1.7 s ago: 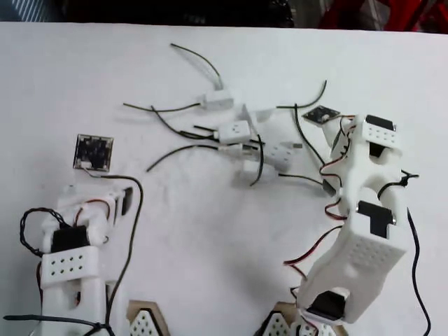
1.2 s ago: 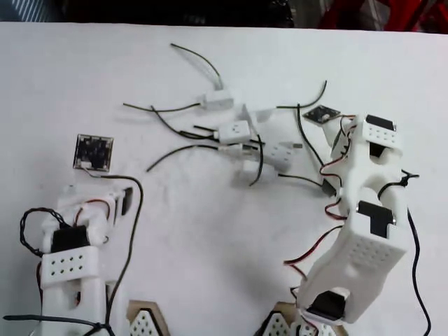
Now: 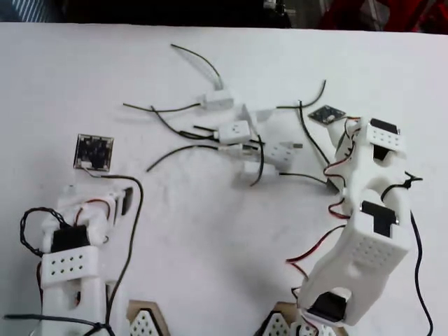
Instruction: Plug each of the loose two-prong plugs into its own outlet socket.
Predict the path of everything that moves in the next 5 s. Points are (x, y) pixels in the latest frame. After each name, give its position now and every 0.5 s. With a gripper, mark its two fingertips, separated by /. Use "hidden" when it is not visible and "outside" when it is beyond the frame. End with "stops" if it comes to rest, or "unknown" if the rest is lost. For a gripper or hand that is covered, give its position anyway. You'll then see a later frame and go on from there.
white plug with black wire: hidden hidden hidden hidden hidden hidden hidden hidden (305, 186) (254, 175) (232, 176)
left gripper: (130, 188)/(118, 188) (130, 188)/(118, 188) (130, 188)/(118, 188) (130, 188)/(118, 188) (130, 188)/(118, 188) (130, 188)/(118, 188) (130, 188)/(118, 188) (131, 188)/(118, 188) (131, 188)/(118, 188) (131, 187)/(117, 187) (142, 176)/(122, 175)
right gripper: (333, 190)/(343, 180) (336, 191)/(345, 181) (338, 192)/(347, 182) (340, 193)/(349, 183) (338, 194)/(347, 184) (336, 194)/(346, 185) (330, 194)/(339, 186) (317, 194)/(326, 187) (303, 194)/(313, 188) (249, 179)/(260, 175) (225, 176)/(237, 172)

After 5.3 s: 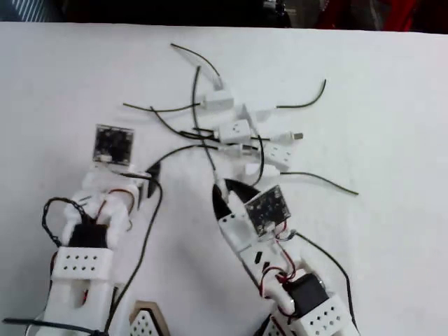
white plug with black wire: (222, 187) (215, 196) (216, 198) (222, 191) (234, 181) (258, 168) (298, 152) (329, 144) stops
white socket with black wire: (262, 172) (262, 172) (262, 172) (262, 172) (262, 172) (262, 172) (262, 172) (262, 172) (262, 172) (251, 177) (225, 184)
left gripper: (159, 162)/(131, 158) (204, 173)/(174, 157) (218, 180)/(189, 160) (208, 175)/(178, 158) (183, 173)/(155, 155) (179, 182)/(157, 158) (212, 190)/(198, 161) (255, 191)/(247, 160) (260, 189)/(255, 161) (248, 189)/(244, 166) (223, 196)/(217, 174)
right gripper: (215, 184)/(226, 179) (208, 194)/(219, 188) (209, 195)/(220, 189) (215, 190)/(226, 185) (226, 181)/(238, 178) (251, 166)/(263, 164) (291, 148)/(303, 149) (323, 139)/(334, 142) stops

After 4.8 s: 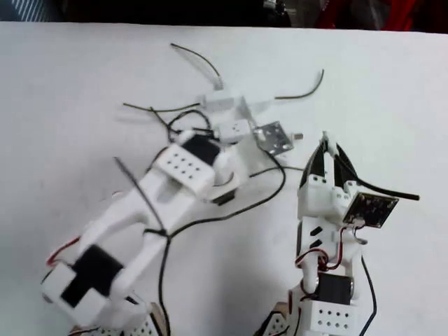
white plug with black wire: (330, 144) (325, 143) (321, 142) (321, 143) (300, 150) (235, 166) (190, 179) (176, 181) (173, 182) (173, 183) hidden
white socket with black wire: (233, 182) (212, 186) (190, 190) (184, 188) (180, 186) (178, 187) (177, 188) (177, 188) (177, 188) (177, 189) (177, 193)
left gripper: (233, 194)/(227, 172) (208, 198)/(202, 177) (183, 202)/(176, 182) (176, 193)/(165, 175) (167, 181)/(149, 165) (130, 188)/(110, 180) (110, 189)/(87, 187) stops
right gripper: (323, 139)/(335, 142) (319, 139)/(330, 141) (314, 139)/(326, 141) (314, 139)/(326, 141) (294, 148)/(305, 149) (229, 165)/(240, 163) (181, 181)/(192, 176) (168, 183)/(180, 178) (167, 184)/(178, 179) (168, 187)/(179, 182) (169, 192)/(179, 186)

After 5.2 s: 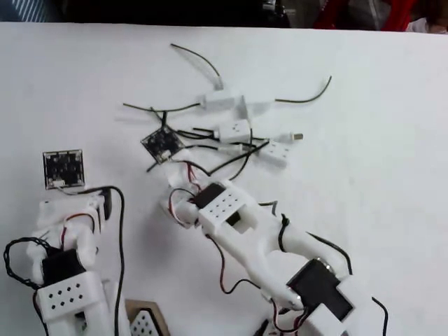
white plug with black wire: hidden hidden (199, 176) (238, 139) hidden hidden hidden (267, 108) stops
white socket with black wire: (176, 195) (174, 197) (194, 190) (244, 144) (269, 116) stops
white socket with black wire: (274, 153) (274, 153) (274, 153) hidden hidden (274, 153) (274, 153) (274, 153) (271, 158) (268, 165) (265, 171)
right gripper: (169, 194)/(179, 188) (167, 197)/(177, 190) (182, 186)/(193, 180) (230, 137)/(243, 135) (259, 109)/(272, 110) (265, 110)/(277, 109) (269, 119)/(277, 111) (273, 128)/(277, 113) (275, 140)/(276, 121) (277, 152)/(276, 131) (278, 165)/(275, 141)

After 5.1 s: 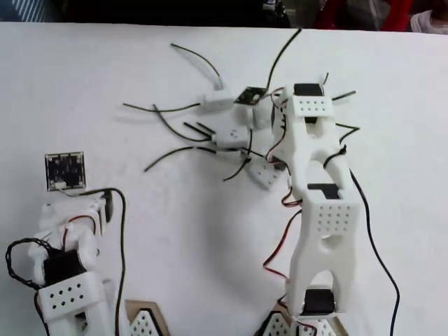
white plug with black wire: hidden hidden hidden hidden hidden hidden hidden (300, 175) hidden (205, 169) (194, 179)
white socket with black wire: (264, 172) (256, 184) (253, 185) (251, 185) (251, 185) (253, 186) (253, 185) (253, 185) (253, 185) hidden (253, 185)
white plug with black wire: (232, 155) (228, 163) (228, 163) (228, 163) (228, 163) (228, 163) (228, 163) (228, 163) (228, 163) hidden (228, 163)
left gripper: (110, 192)/(87, 192) (110, 192)/(87, 192) (110, 192)/(87, 192) (110, 192)/(87, 192) (110, 192)/(87, 192) (110, 192)/(87, 192) (110, 192)/(87, 192) (110, 192)/(87, 192) (109, 191)/(86, 191) (126, 172)/(95, 170) (159, 154)/(122, 148)
right gripper: (279, 167)/(275, 143) (277, 184)/(274, 163) (274, 183)/(274, 168) (273, 184)/(274, 171) (273, 185)/(275, 173) (274, 186)/(277, 176) (278, 180)/(282, 170) (290, 180)/(297, 171) (286, 173)/(296, 166) (230, 168)/(242, 162) (186, 179)/(197, 172)

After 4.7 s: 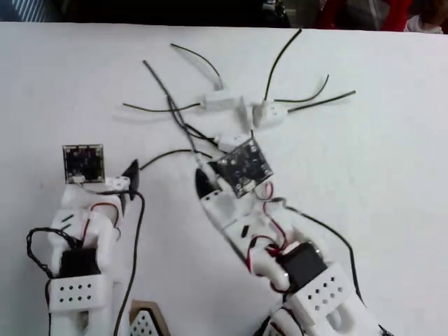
white plug with black wire: (205, 169) (187, 186) (197, 186) (204, 180) (267, 149) (318, 124) (317, 125) (315, 125) (311, 126) stops
left gripper: (137, 160)/(102, 156) (174, 150)/(135, 143) (199, 158)/(161, 144) (195, 162)/(157, 148) (205, 170)/(177, 148) (213, 174)/(192, 147) (208, 158)/(190, 135) (204, 145)/(189, 125) (202, 145)/(196, 127) (193, 147)/(191, 133) (175, 156)/(172, 147)
right gripper: (197, 168)/(209, 162) (178, 186)/(189, 178) (178, 188)/(194, 180) (195, 177)/(206, 172) (260, 143)/(272, 144) (313, 116)/(325, 122) (311, 117)/(323, 123) (310, 118)/(321, 124) (306, 118)/(318, 124) stops

